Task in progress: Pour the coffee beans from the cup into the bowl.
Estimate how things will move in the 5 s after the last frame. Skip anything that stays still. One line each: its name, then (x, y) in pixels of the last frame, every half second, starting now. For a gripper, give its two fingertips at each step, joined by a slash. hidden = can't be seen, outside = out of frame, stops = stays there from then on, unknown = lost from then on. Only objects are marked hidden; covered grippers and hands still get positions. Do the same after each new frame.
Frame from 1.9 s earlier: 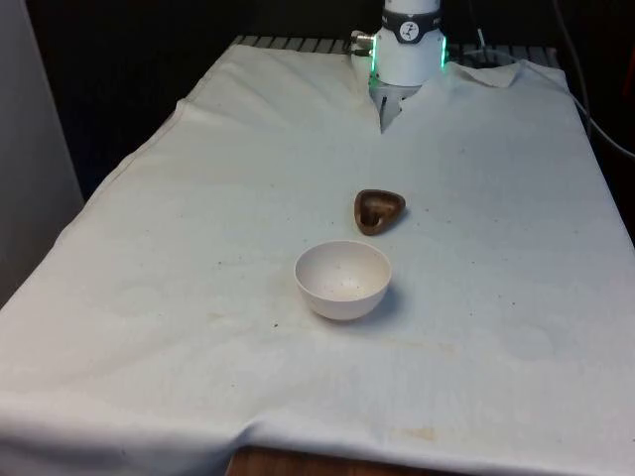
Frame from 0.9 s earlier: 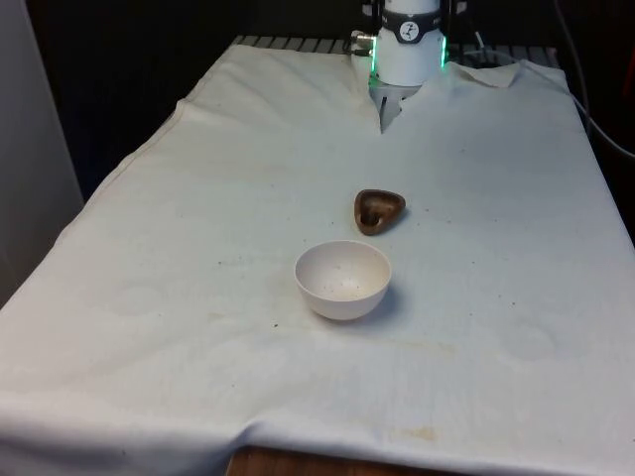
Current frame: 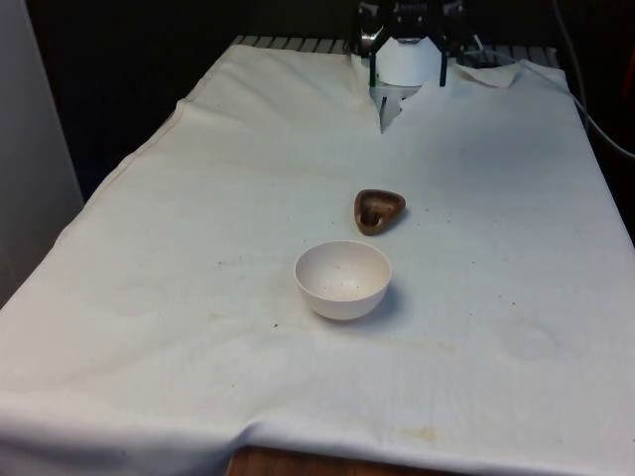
black robot gripper: (372, 86)/(443, 86) (370, 108)/(439, 109) (369, 125)/(436, 127) (369, 133)/(434, 136) (368, 137)/(433, 140) (362, 144)/(425, 145) (365, 145)/(428, 143) (369, 147)/(431, 141) (369, 150)/(429, 142) (363, 156)/(420, 147) (358, 165)/(412, 153)

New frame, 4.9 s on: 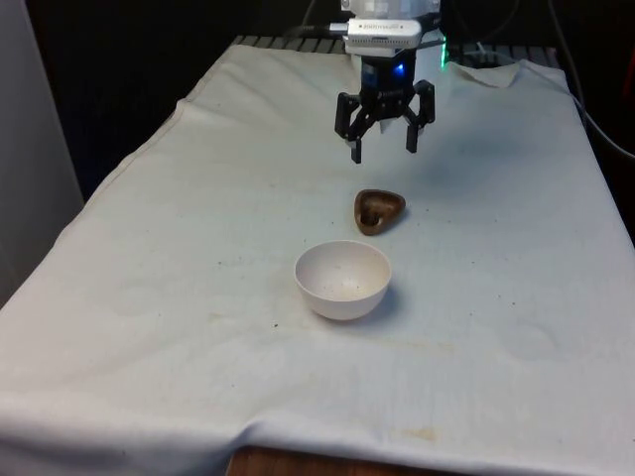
black robot gripper: (357, 164)/(412, 153) (361, 169)/(412, 155) (364, 174)/(411, 158) (367, 179)/(409, 162) (368, 182)/(406, 164) (371, 185)/(403, 166) (373, 192)/(399, 171) (372, 196)/(395, 176) (373, 197)/(393, 177) stops

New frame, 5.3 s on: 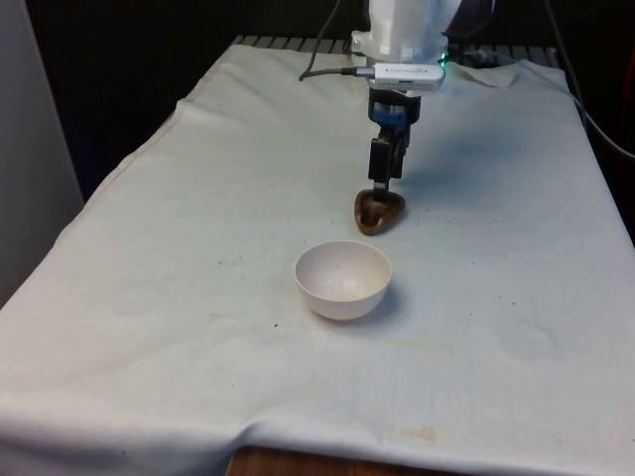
brown wooden cup: (379, 210) (383, 205) (387, 188) (389, 178) (387, 184) (387, 188) (388, 191) (390, 195) stops
coffee beans: (370, 218) (378, 213) (384, 197) (385, 188) (383, 194) (382, 198) (382, 201) (382, 204) (380, 199) stops
black robot gripper: (380, 201)/(395, 178) (387, 200)/(392, 189) (392, 184)/(395, 177) (394, 175)/(397, 168) (392, 181)/(395, 173) (394, 185)/(397, 177) (396, 188)/(400, 180) (397, 192)/(402, 184) (399, 188)/(406, 181) (401, 187)/(410, 181) (406, 190)/(416, 184)

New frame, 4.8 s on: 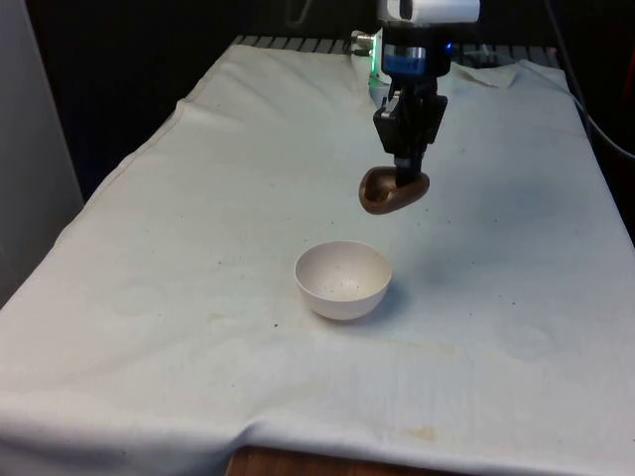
brown wooden cup: (392, 189) (397, 197) (400, 198) (403, 198) (388, 203) (372, 208) (368, 206) (367, 204) (368, 203) (372, 203) (375, 203)
coffee beans: (377, 196) (379, 203) (380, 204) (382, 204) (366, 210) (349, 215) hidden hidden hidden hidden hidden
black robot gripper: (404, 187)/(413, 181) (410, 193)/(421, 188) (415, 192)/(427, 188) (420, 192)/(432, 187) (408, 195)/(421, 191) (395, 199)/(408, 195) (393, 199)/(406, 195) (394, 197)/(408, 194) (397, 196)/(412, 193) (401, 195)/(417, 192) (404, 194)/(421, 192)

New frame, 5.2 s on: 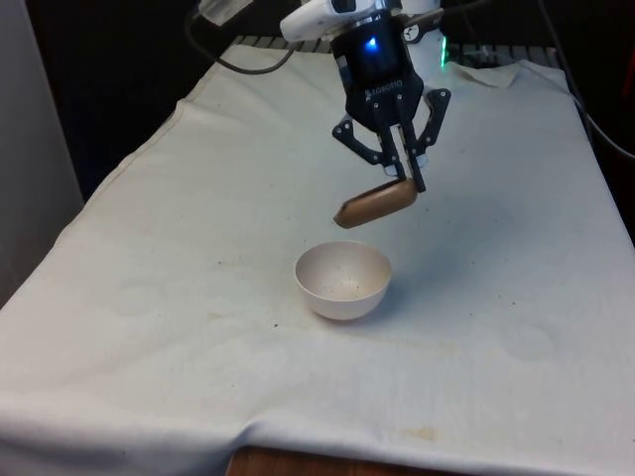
black robot gripper: (406, 193)/(423, 191) (409, 191)/(426, 189) (411, 189)/(428, 187) (413, 191)/(430, 189) (408, 194)/(424, 192) (397, 196)/(413, 196) (393, 194)/(406, 194) (392, 189)/(405, 189) (393, 185)/(407, 184) (394, 181)/(407, 180) (393, 178)/(405, 177)

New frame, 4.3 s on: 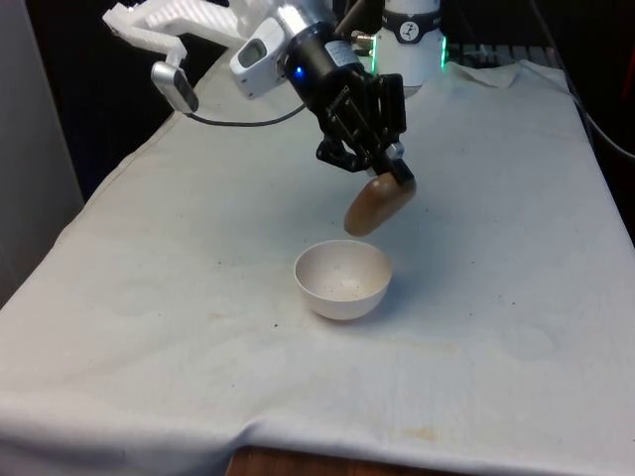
brown wooden cup: (379, 203) (381, 201) (384, 199) (381, 191) (368, 177) (354, 160) (350, 145) (353, 133) (361, 133) (375, 138) (387, 144)
black robot gripper: (394, 182)/(408, 181) (393, 179)/(406, 178) (392, 176)/(404, 175) (386, 167)/(397, 165) (370, 148)/(381, 146) (354, 129)/(364, 126) (347, 111)/(356, 107) (350, 99)/(359, 93) (357, 99)/(366, 93) (373, 103)/(383, 98) (388, 109)/(398, 104)

